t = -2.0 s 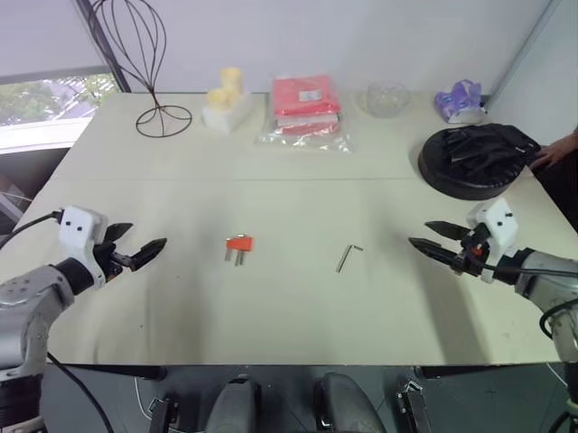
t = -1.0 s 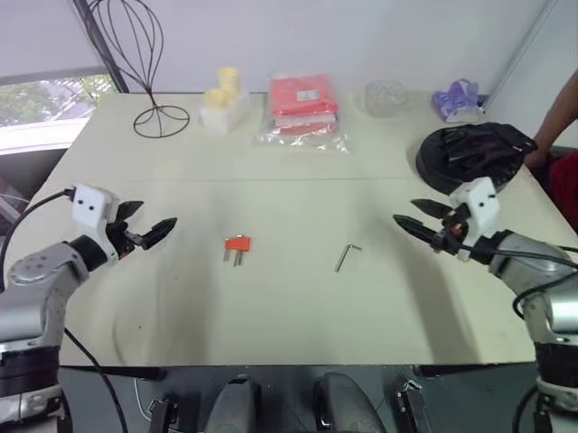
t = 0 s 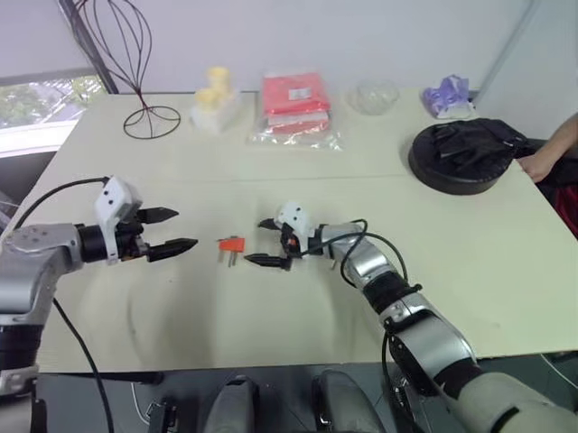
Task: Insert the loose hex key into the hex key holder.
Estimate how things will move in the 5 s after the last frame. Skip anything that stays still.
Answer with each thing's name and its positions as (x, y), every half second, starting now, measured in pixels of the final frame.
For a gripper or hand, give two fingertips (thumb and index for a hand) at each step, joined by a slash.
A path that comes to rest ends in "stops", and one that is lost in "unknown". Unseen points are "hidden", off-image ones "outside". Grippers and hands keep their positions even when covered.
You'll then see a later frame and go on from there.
orange hex key holder: (231, 246) (227, 246) (224, 245) (222, 246) (225, 235) (250, 180) (266, 134) (264, 133) (262, 136) (266, 142) (256, 155)
left gripper: (199, 241)/(179, 213) (198, 243)/(177, 215) (198, 244)/(176, 218) (199, 244)/(176, 218) (202, 235)/(180, 211) (212, 197)/(194, 177) (237, 169)/(223, 152) (259, 148)/(248, 133) (274, 138)/(260, 127) (276, 142)/(269, 136) (267, 156)/(262, 152)
right gripper: (244, 257)/(257, 225) (239, 255)/(248, 230) (233, 253)/(239, 235) (227, 259)/(234, 230) (228, 249)/(235, 218) (257, 190)/(259, 164) (276, 143)/(274, 121) (276, 142)/(273, 119) (274, 146)/(270, 123) (277, 150)/(275, 127) (301, 179)/(298, 133)
human hand on the left: (517, 161)/(527, 180) (513, 158)/(522, 175) (508, 155)/(516, 171) (515, 159)/(523, 172) (505, 151)/(513, 166) (505, 140)/(510, 154) (501, 125)/(505, 137) (506, 140)/(510, 152) (501, 125)/(505, 137) (503, 127)/(507, 140) (507, 130)/(509, 144)
human hand on the right: outside outside (565, 225)/(573, 239) (545, 197)/(548, 208) (533, 177)/(528, 182) (532, 175)/(527, 177) (548, 198)/(545, 200) (540, 191)/(536, 189) (530, 179)/(526, 179) (536, 185)/(533, 186) (540, 189)/(537, 189)

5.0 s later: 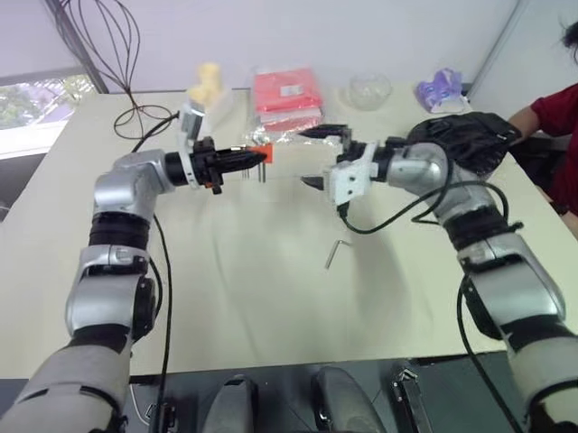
orange hex key holder: (256, 155) (257, 185) (264, 194) (266, 194) (269, 190) (282, 173) (295, 156) (301, 148) stops
silver L-shaped hex key: (335, 252) (340, 252) (345, 253) (340, 254) (337, 242) (331, 177) (326, 111) (319, 92) (317, 99) stops
left gripper: (267, 156)/(262, 152) (268, 186)/(262, 181) (274, 196)/(269, 191) (276, 195)/(270, 190) (279, 191)/(274, 186) (293, 174)/(287, 169) (307, 157)/(301, 153) (312, 147)/(305, 144) (312, 143)/(305, 139) (312, 145)/(306, 141) (314, 147)/(307, 144)
right gripper: (301, 179)/(298, 133) (320, 231)/(344, 209) (327, 260)/(348, 248) (330, 259)/(342, 252) (332, 243)/(338, 239) (327, 170)/(332, 167) (322, 96)/(327, 95) (315, 75)/(320, 74) (312, 83)/(318, 82) stops
human hand on the left: (507, 130)/(509, 144) (515, 135)/(518, 148) (522, 146)/(525, 158) (510, 158)/(516, 171) (504, 166)/(511, 179) (509, 161)/(517, 175) (514, 157)/(523, 171) (516, 152)/(524, 167) (513, 140)/(517, 153) (513, 137)/(516, 149) (516, 150)/(520, 161)
human hand on the right: (540, 189)/(537, 189) (547, 193)/(544, 194) (555, 205)/(552, 206) (555, 221)/(551, 220) (556, 230)/(552, 229) (561, 226)/(558, 226) (566, 223)/(563, 223) (571, 224)/(568, 225) (570, 222)/(566, 223) (566, 217)/(563, 217) outside

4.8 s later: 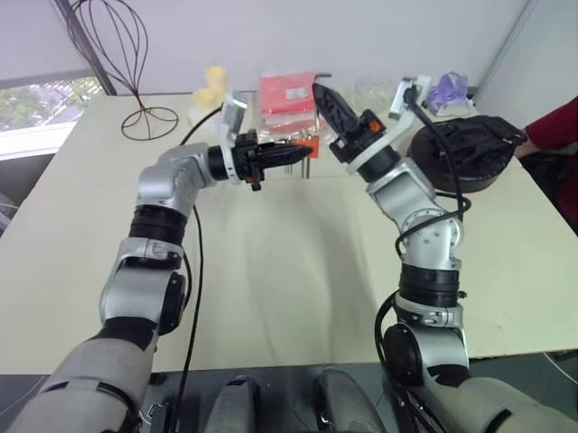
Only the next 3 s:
orange hex key holder: (302, 149) (303, 145) (303, 144) (303, 143) (303, 141) (300, 140) (288, 156)
silver L-shaped hex key: (317, 101) (319, 99) (322, 98) (325, 98) (321, 104) (314, 130) (301, 158)
left gripper: (313, 149)/(307, 145) (314, 145)/(308, 142) (314, 143)/(308, 140) (314, 141)/(308, 138) (314, 139)/(308, 136) (311, 139)/(305, 136) (297, 156)/(292, 152)
right gripper: (312, 85)/(318, 84) (313, 83)/(319, 82) (318, 84)/(324, 83) (323, 84)/(329, 84) (319, 94)/(325, 93) (312, 128)/(327, 122) (310, 176)/(331, 160)
human hand on the left: (517, 149)/(518, 158) (516, 152)/(523, 165) (508, 139)/(514, 152) (500, 126)/(505, 139) (496, 120)/(501, 133) (510, 138)/(513, 149) (516, 148)/(517, 157)

